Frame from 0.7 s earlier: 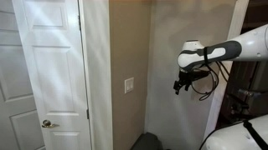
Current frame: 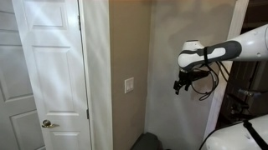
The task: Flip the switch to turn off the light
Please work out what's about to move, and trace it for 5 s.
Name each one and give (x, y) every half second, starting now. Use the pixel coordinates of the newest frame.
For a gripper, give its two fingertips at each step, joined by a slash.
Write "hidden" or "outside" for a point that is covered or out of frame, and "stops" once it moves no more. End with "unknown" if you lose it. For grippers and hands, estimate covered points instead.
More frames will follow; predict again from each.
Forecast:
black robot gripper: (177, 94)/(186, 90) (169, 94)/(175, 92) (161, 94)/(163, 93) (151, 93)/(152, 93) (143, 92)/(144, 92) (137, 91)/(138, 91) (134, 89)/(135, 89) (132, 87)/(134, 88) (133, 88)/(135, 88) (142, 89)/(143, 89) (150, 90)/(151, 91)

